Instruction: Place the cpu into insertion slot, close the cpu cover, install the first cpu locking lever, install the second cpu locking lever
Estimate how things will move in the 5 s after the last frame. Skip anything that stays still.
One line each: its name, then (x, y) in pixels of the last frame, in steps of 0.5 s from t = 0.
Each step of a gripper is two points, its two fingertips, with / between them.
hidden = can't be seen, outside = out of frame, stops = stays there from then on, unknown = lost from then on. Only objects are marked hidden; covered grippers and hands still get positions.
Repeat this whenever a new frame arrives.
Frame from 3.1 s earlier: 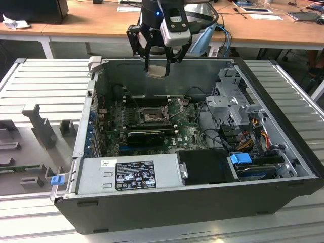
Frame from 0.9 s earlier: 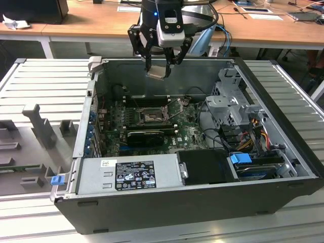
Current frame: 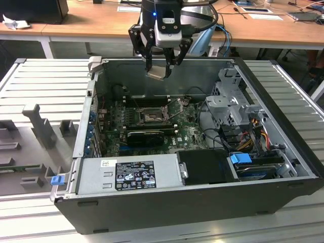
silver cpu chip: (157, 73) (158, 74) (158, 74) (158, 75) (158, 76) (158, 76) (158, 77) (159, 78) (159, 79) stops
gripper: (167, 77)/(150, 72) (167, 77)/(150, 72) (167, 78)/(151, 72) (167, 78)/(151, 72) (167, 79)/(151, 74) (166, 83)/(151, 77) (166, 84)/(152, 77) stops

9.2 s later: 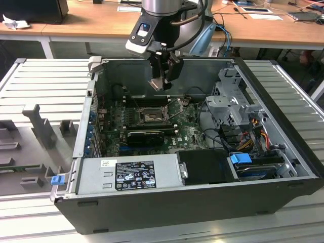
silver cpu chip: (160, 84) (160, 84) (160, 84) (160, 85) (160, 86) (160, 88) (160, 89) (160, 90) (160, 91) (160, 93) (159, 94)
gripper: (166, 90)/(157, 81) (166, 91)/(157, 81) (165, 91)/(158, 81) (165, 92)/(159, 82) (165, 93)/(159, 83) (164, 95)/(159, 85) (164, 97)/(160, 86) (163, 97)/(159, 87) (163, 99)/(160, 88) (162, 101)/(159, 91) (161, 103)/(159, 92)

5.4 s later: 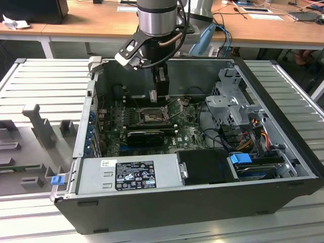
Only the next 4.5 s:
silver cpu chip: (159, 96) (158, 98) (158, 99) (157, 101) (157, 104) (156, 106) stops
gripper: (161, 104)/(159, 93) (161, 105)/(159, 94) (160, 107)/(158, 96) (159, 109)/(157, 99) (158, 112)/(157, 101) (157, 114)/(156, 104) stops

